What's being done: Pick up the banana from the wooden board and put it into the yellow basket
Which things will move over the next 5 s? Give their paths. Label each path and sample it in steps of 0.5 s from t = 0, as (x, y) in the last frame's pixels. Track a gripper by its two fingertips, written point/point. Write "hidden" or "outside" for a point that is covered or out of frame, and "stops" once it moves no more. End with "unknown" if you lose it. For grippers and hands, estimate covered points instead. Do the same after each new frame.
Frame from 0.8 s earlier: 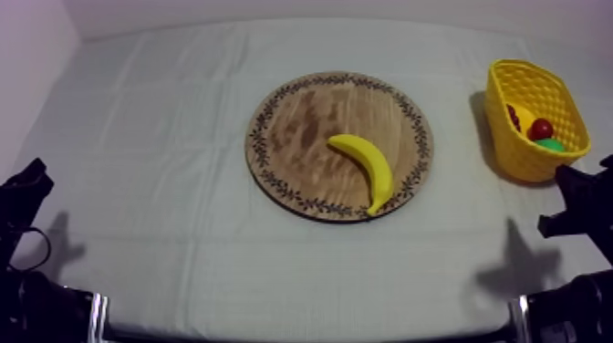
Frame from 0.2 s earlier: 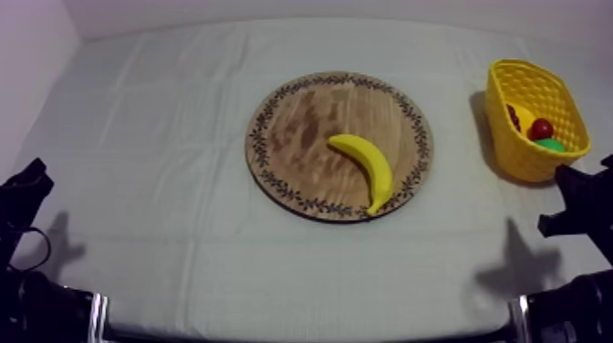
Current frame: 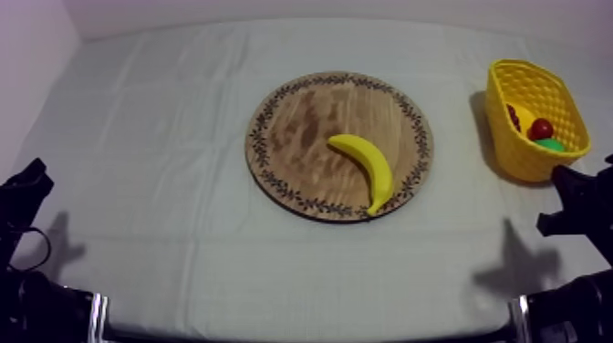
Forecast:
robot's right gripper: (560, 170)/(561, 170) (543, 174)/(543, 174) (549, 145)/(549, 145) (537, 53)/(538, 53) (439, 30)/(440, 30) (394, 52)/(394, 51) (380, 59)/(398, 44) (373, 80)/(426, 41) (364, 122)/(415, 79) (351, 161)/(398, 118) (348, 176)/(392, 137)

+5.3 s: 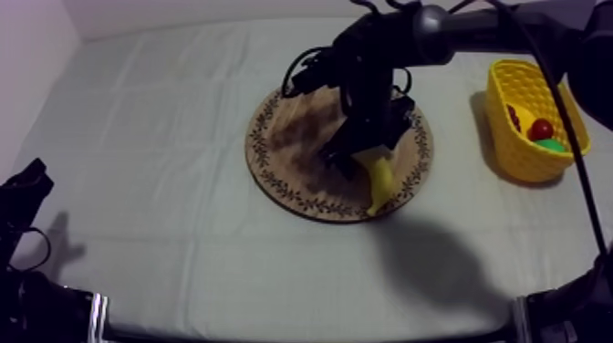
yellow banana: (371, 166) (372, 165) (387, 108) (403, 52) (468, 41) (538, 52) (557, 74) (547, 92) (537, 107) (526, 122) (524, 126)
robot's right gripper: (346, 172)/(385, 137) (360, 160)/(378, 145) (363, 122)/(383, 106) (385, 44)/(408, 29) (448, 31)/(470, 22) (536, 46)/(557, 44) (552, 57)/(572, 57) (531, 90)/(552, 90) (513, 101)/(555, 101) (521, 83)/(571, 84) (556, 83)/(587, 84)

